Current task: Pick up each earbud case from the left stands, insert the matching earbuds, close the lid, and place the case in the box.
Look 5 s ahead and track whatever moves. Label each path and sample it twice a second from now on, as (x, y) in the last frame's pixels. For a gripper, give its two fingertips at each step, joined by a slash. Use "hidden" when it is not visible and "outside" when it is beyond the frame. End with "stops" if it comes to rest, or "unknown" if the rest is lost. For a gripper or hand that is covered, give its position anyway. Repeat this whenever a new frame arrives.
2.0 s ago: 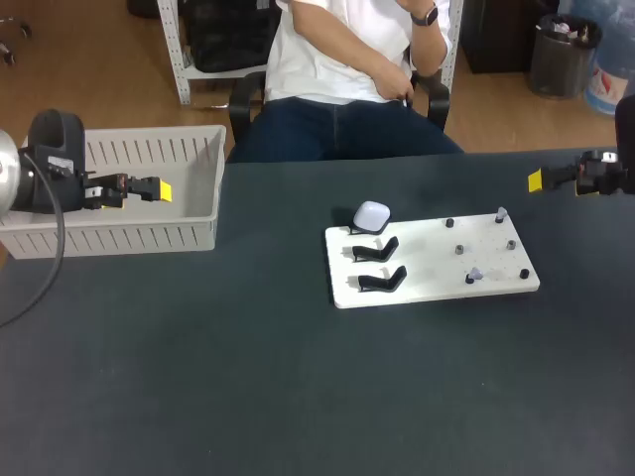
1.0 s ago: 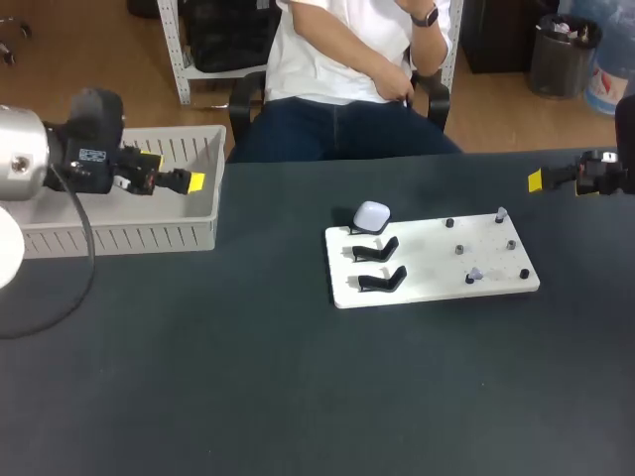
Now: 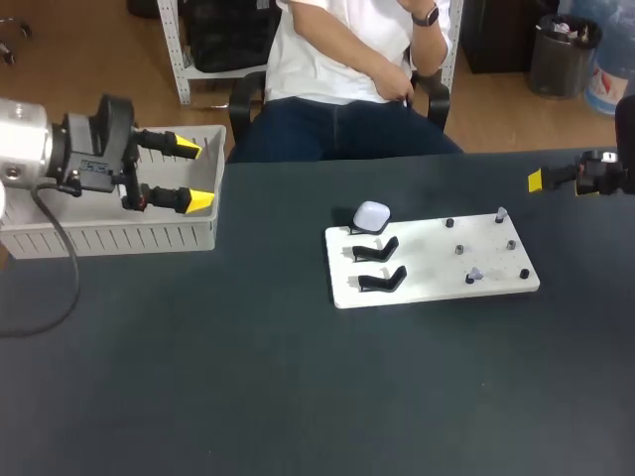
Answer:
robot's left gripper: (197, 152)/(208, 195) (265, 161)/(273, 204) (312, 181)/(322, 220) (317, 183)/(327, 221) (332, 192)/(345, 227) (352, 199)/(362, 233) (364, 202)/(375, 236) (363, 206)/(374, 235) (366, 210)/(375, 232) (368, 215)/(374, 229) (369, 217)/(372, 226)

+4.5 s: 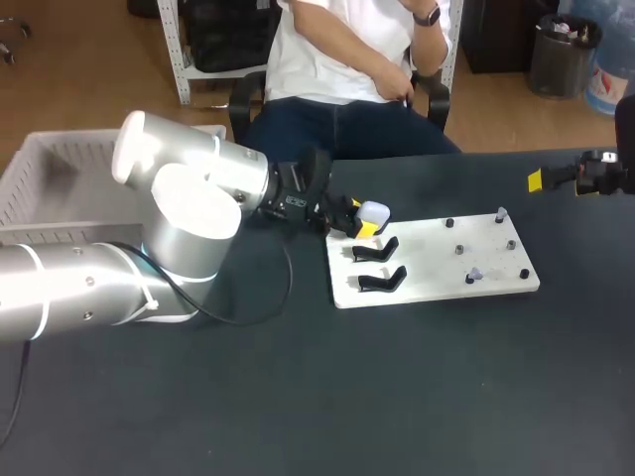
lavender earbud case: (372, 216) (372, 205) (371, 194) (376, 184) (400, 178) (416, 181) (425, 186) (426, 184) (397, 169) (390, 165) (386, 162)
robot's left gripper: (368, 215)/(374, 229) (369, 217)/(372, 226) (370, 206)/(372, 216) (374, 184)/(376, 194) (401, 177)/(403, 188) (417, 183)/(418, 195) (428, 188)/(428, 201) (427, 190)/(427, 202) (401, 174)/(403, 185) (387, 169)/(389, 178) (390, 167)/(392, 177)
robot's right gripper: (534, 186)/(577, 189) (534, 186)/(577, 189) (534, 186)/(577, 189) (534, 186)/(577, 189) (472, 214)/(514, 212) (445, 210)/(486, 209) (440, 200)/(481, 199) (445, 190)/(487, 187) (478, 190)/(522, 180) (482, 202)/(530, 186) (486, 207)/(536, 188)

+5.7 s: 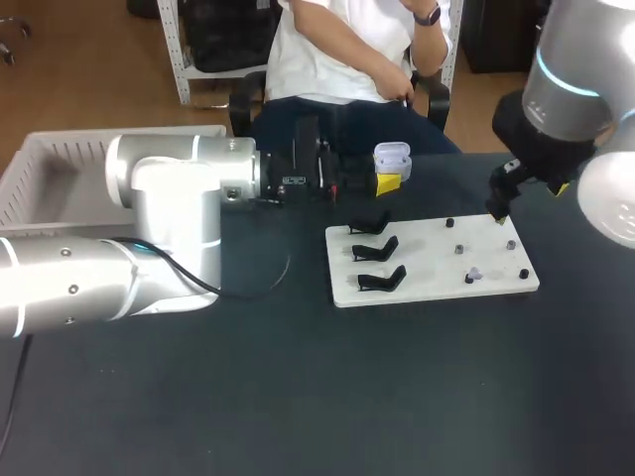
lavender earbud: hidden (501, 214) (501, 214) (501, 214) (500, 212) (496, 201) (493, 190) (485, 181) (476, 176) (459, 164) (448, 160)
robot's right gripper: (502, 219)/(553, 192) (494, 230)/(538, 201) (495, 228)/(537, 203) (499, 221)/(518, 210) (498, 220)/(514, 212) (502, 219)/(509, 215) (498, 199)/(506, 195) (473, 183)/(483, 179) (472, 181)/(482, 177) (462, 166)/(474, 165) (442, 161)/(453, 164)

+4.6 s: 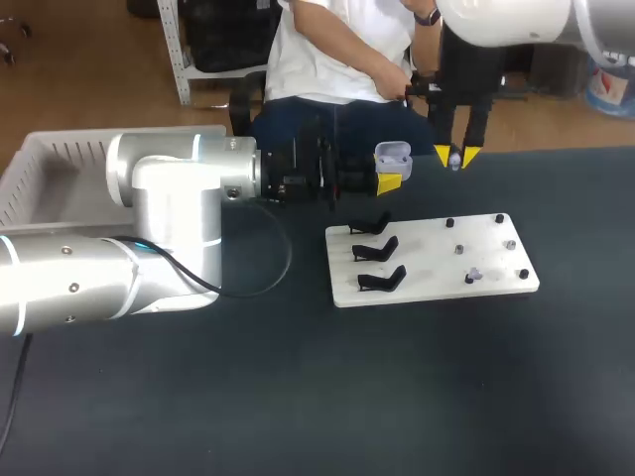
lavender earbud: (454, 161) (447, 160) (425, 150) (407, 147) (401, 147) (400, 151) (401, 154) stops
robot's right gripper: (454, 164)/(466, 164) (444, 162)/(455, 165) (427, 151)/(439, 154) (407, 147)/(419, 149) (399, 148)/(410, 150) (401, 152)/(412, 154) (401, 154)/(411, 156) (401, 158)/(411, 160) (400, 160)/(411, 162) (395, 158)/(414, 161) (383, 155)/(433, 159)

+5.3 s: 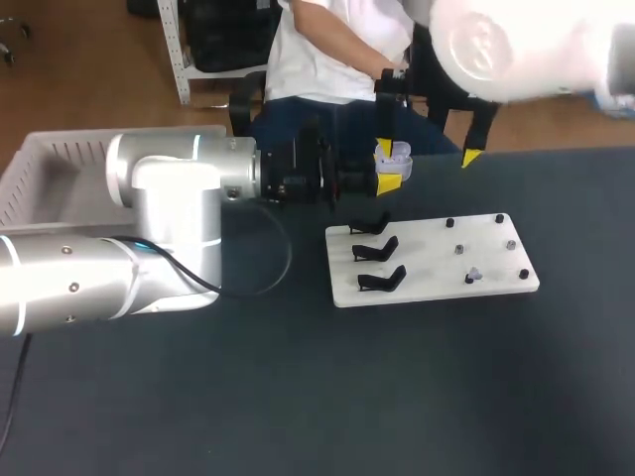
robot's right gripper: (395, 155)/(464, 163) (400, 170)/(470, 181) (425, 218)/(491, 226) (449, 244)/(511, 258) (457, 267)/(515, 284) (458, 268)/(503, 282) (464, 273)/(495, 282) (466, 276)/(490, 285) (467, 277)/(485, 283) (469, 278)/(483, 283) (471, 276)/(481, 280)

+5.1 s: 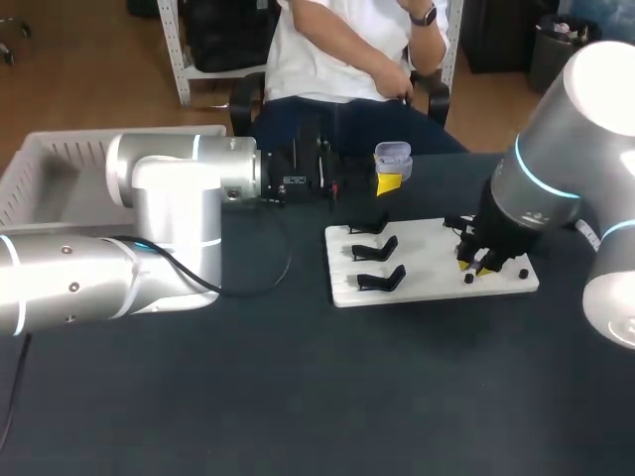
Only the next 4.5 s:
lavender earbud: (473, 267) (461, 245) hidden hidden hidden (407, 167) (397, 155) (393, 155) stops
robot's right gripper: (470, 271)/(480, 274) (458, 245)/(469, 245) (434, 227)/(444, 223) (431, 223)/(441, 218) (413, 202)/(422, 196) (404, 166)/(412, 161) (388, 155)/(396, 149) (389, 152)/(397, 146) (386, 155)/(394, 149) (386, 158)/(393, 152)

